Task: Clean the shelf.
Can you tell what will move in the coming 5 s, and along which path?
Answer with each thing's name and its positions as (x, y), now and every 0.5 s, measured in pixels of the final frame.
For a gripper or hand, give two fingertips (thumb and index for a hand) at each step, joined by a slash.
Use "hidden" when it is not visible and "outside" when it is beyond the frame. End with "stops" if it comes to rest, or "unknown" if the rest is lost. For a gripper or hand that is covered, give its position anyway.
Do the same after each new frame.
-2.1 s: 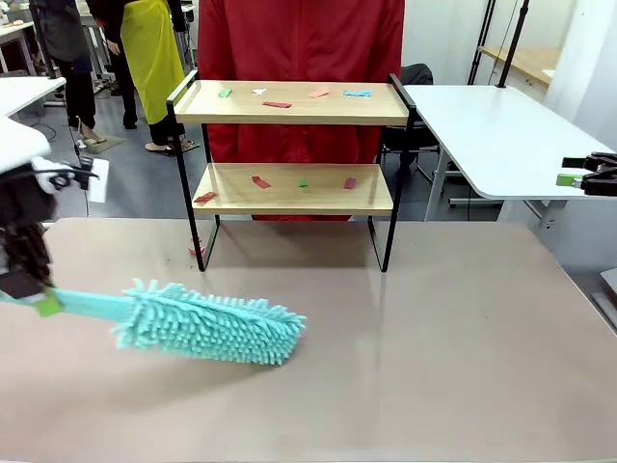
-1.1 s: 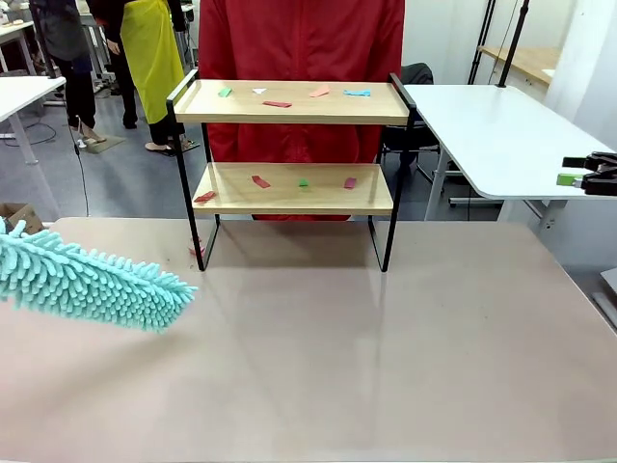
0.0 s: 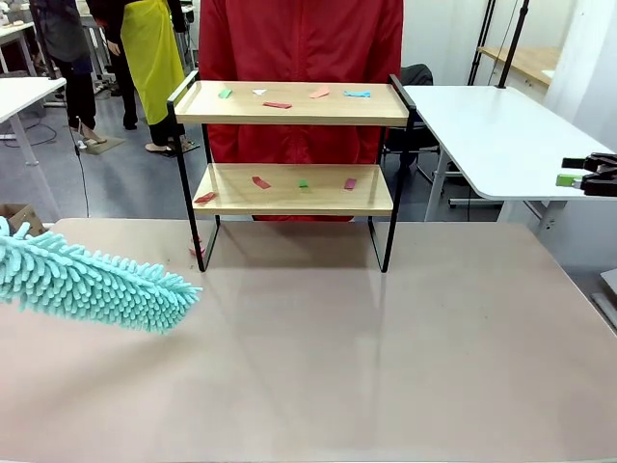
turquoise microfiber duster: (66, 280) (66, 280) (66, 280) (66, 280) (66, 280) (67, 280) (100, 235) (165, 122) (217, 21) (297, 8) (368, 9)
hand on the right: outside (337, 75)/(344, 82) (294, 67)/(298, 72) (288, 77)/(289, 81) (287, 80)/(289, 84) (287, 80)/(289, 84) (287, 80)/(289, 84) (286, 79)/(289, 84) outside outside outside
robot's left gripper: outside outside outside outside outside outside outside outside (86, 35)/(83, 36) outside (365, 12)/(354, 13)

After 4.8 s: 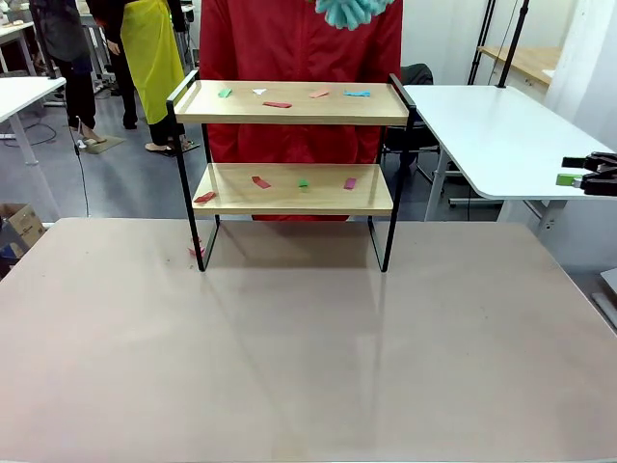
turquoise microfiber duster: (345, 0) (387, 25) (401, 51) (393, 68) (388, 82) (384, 90) (358, 90) (315, 88) (279, 90) (238, 90) (197, 90)
long red paper scrap: (277, 104) (277, 104) (277, 104) (277, 104) (277, 104) (277, 104) (277, 104) (272, 105) (252, 105) (232, 105) hidden
orange paper scrap: (319, 92) (319, 92) (319, 92) (319, 92) (319, 92) (319, 92) (310, 92) (296, 92) hidden hidden hidden
blue paper scrap: (357, 94) (357, 94) (357, 94) (357, 94) (356, 93) (352, 92) (330, 91) (304, 90) hidden hidden hidden
robot's left gripper: outside (406, 41)/(395, 42) (416, 70)/(406, 71) (406, 78)/(396, 79) (409, 115)/(400, 115) (409, 118)/(400, 118) (379, 125)/(370, 124) (322, 117)/(313, 116) (283, 123)/(274, 122) (238, 127)/(229, 125) (190, 127)/(181, 124)

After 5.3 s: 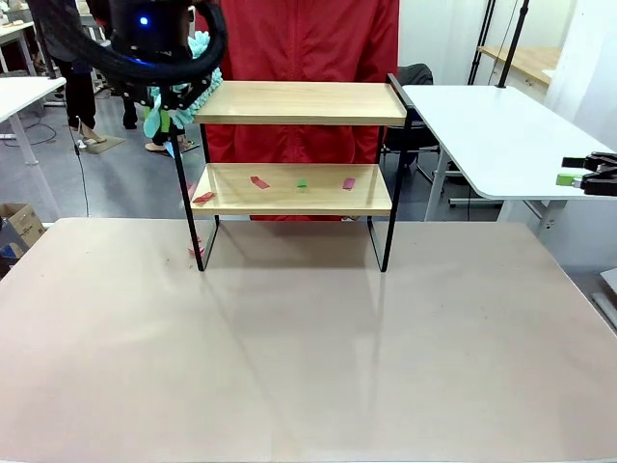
turquoise microfiber duster: (177, 90) (145, 84) (133, 62) (135, 30) (175, 33) (242, 100) (236, 196) (149, 284) (96, 285) stops
long red paper scrap: (191, 192) (213, 236) (222, 254) stops
blue paper scrap: (170, 149) (188, 208) (195, 232) (195, 232) (195, 232) (195, 232) hidden (195, 232) stops
robot's left gripper: (164, 126)/(154, 125) (149, 114)/(139, 113) (123, 96)/(112, 95) (108, 52)/(98, 52) (110, 43)/(103, 45) (113, 111)/(113, 112) (104, 190)/(105, 186) outside/(1, 233) outside stops

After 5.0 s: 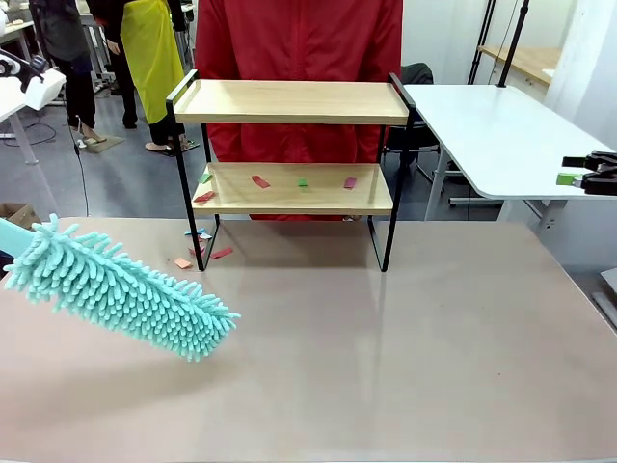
turquoise microfiber duster: (96, 286) (96, 286) (96, 286) (99, 285) (102, 285) (207, 247) (280, 218) (330, 186) (327, 167) (339, 163) (352, 164)
hand on the left: outside (300, 161)/(296, 168) (300, 161)/(296, 168) (301, 161)/(296, 168) (301, 161)/(296, 168) (300, 159)/(296, 166) (281, 168)/(274, 176) outside outside outside outside
robot's left gripper: outside outside outside outside outside (71, 211)/(74, 207) (171, 212)/(168, 210) (276, 201)/(268, 201) (290, 192)/(281, 191) (324, 186)/(316, 185) (354, 186)/(346, 185)

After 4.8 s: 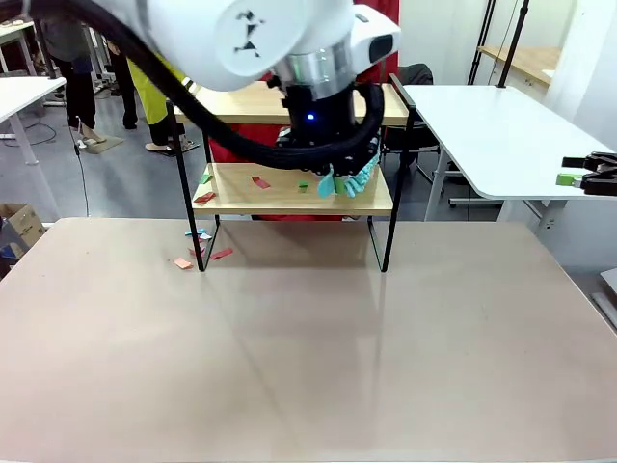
turquoise microfiber duster: (348, 161) (357, 168) (365, 174) (365, 178) (366, 183) (347, 190) (327, 196) (305, 199) (280, 200) (251, 198) (223, 198)
robot's left gripper: (342, 187)/(334, 186) (369, 193)/(361, 192) (376, 212)/(368, 211) (377, 221)/(370, 219) (380, 223)/(372, 221) (368, 242)/(360, 241) (340, 247)/(332, 246) (309, 250)/(302, 249) (282, 253)/(274, 252) (252, 250)/(244, 249) (217, 251)/(209, 251)

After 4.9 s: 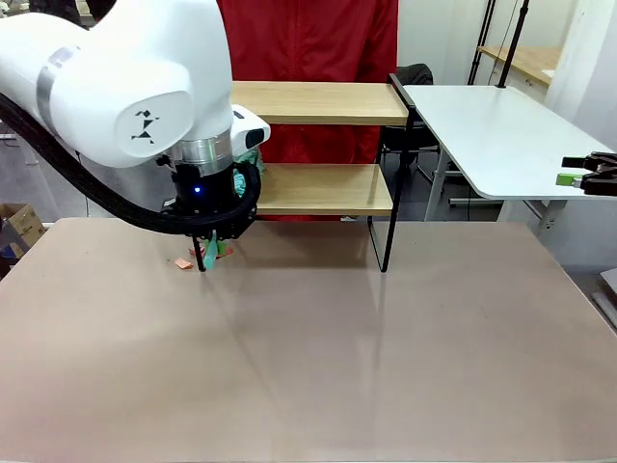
turquoise microfiber duster: (229, 198) (202, 198) (193, 196) (206, 190) (226, 181) (247, 173) (263, 178) (271, 205) (226, 223) (146, 236) (82, 246)
robot's left gripper: (225, 251)/(217, 250) (181, 256)/(172, 256) (180, 248)/(172, 248) (189, 246)/(180, 246) (215, 220)/(207, 219) (217, 206)/(209, 205) (220, 215)/(214, 213) (203, 235)/(199, 232) (118, 243)/(117, 239) outside/(0, 211) outside

